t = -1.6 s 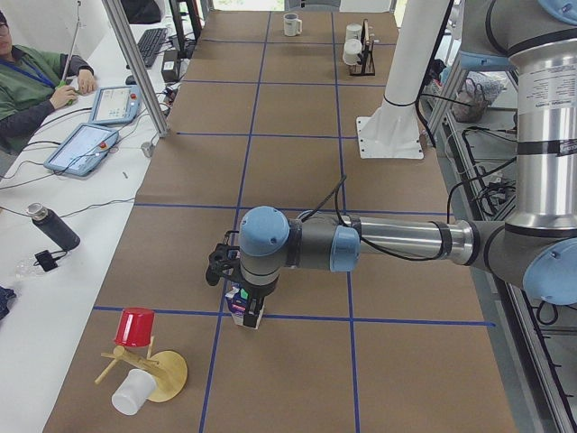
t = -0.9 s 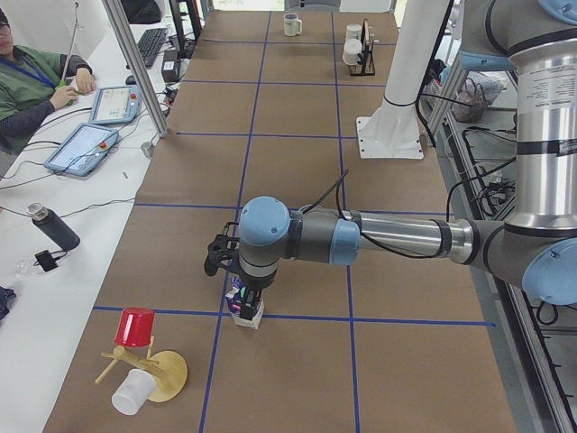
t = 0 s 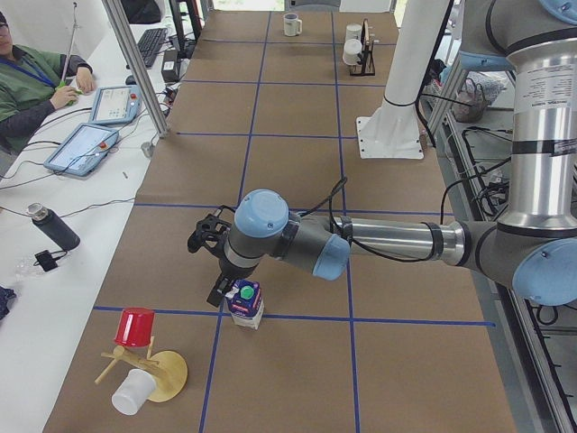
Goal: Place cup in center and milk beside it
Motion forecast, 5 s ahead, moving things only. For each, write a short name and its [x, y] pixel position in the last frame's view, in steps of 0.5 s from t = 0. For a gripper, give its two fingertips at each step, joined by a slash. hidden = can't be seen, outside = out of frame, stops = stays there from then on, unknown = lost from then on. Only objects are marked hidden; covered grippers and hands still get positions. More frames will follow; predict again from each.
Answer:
white mug: [291, 24] [291, 24] [291, 24] [290, 24] [287, 24] [279, 31] [267, 42] [265, 62] [275, 93] [285, 120] [288, 124]
right gripper: outside outside [292, 21]/[292, 17] [290, 21]/[290, 17] [287, 21]/[287, 16] [279, 29]/[279, 24] [268, 40]/[268, 35] [265, 59]/[265, 54] [274, 91]/[274, 85] [282, 119]/[283, 112] [285, 123]/[286, 117]

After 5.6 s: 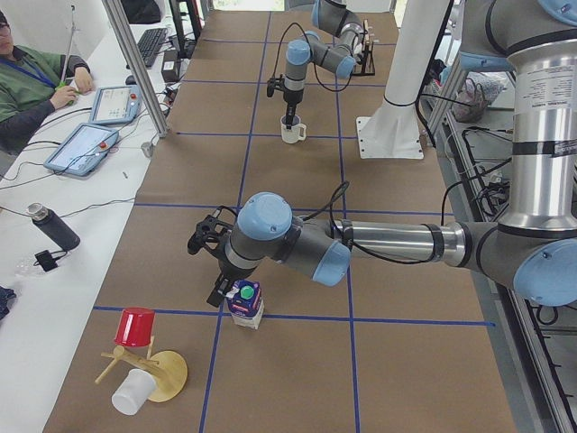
blue and white milk carton: [245, 304] [245, 304] [245, 304] [245, 304] [245, 304] [245, 304] [245, 304] [245, 301] [246, 281] [248, 259] [260, 219]
left gripper: [212, 306]/[218, 296] [219, 305]/[224, 295] [226, 304]/[230, 293] [232, 304]/[236, 293] [233, 308]/[238, 295] [234, 312]/[240, 298] [236, 314]/[242, 299] [240, 307]/[244, 295] [240, 285]/[244, 273] [242, 259]/[246, 248] [256, 217]/[259, 207]
right gripper: [288, 128]/[289, 122] [280, 90]/[281, 84] [271, 52]/[272, 47] [263, 19]/[264, 15] outside outside outside outside outside outside outside

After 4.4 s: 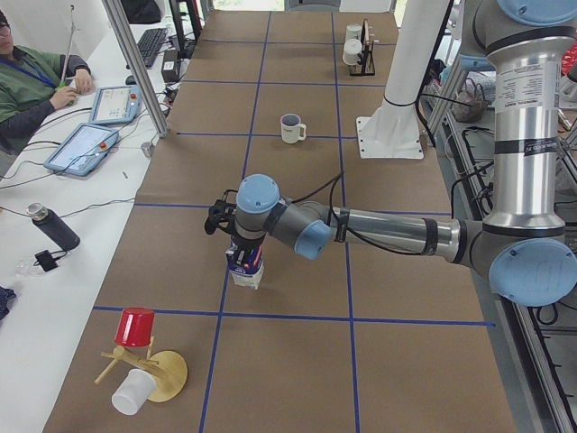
blue and white milk carton: [246, 264] [258, 225] [270, 185] [281, 150] [283, 144] [286, 138] stops
left gripper: [240, 265]/[244, 254] [254, 223]/[257, 213] [268, 181]/[270, 172] [280, 143]/[281, 135] [284, 135]/[284, 128] [288, 127]/[288, 121] [285, 124]/[285, 118] [267, 141]/[269, 136] [256, 216]/[259, 210] [244, 291]/[248, 284] [239, 346]/[244, 338]

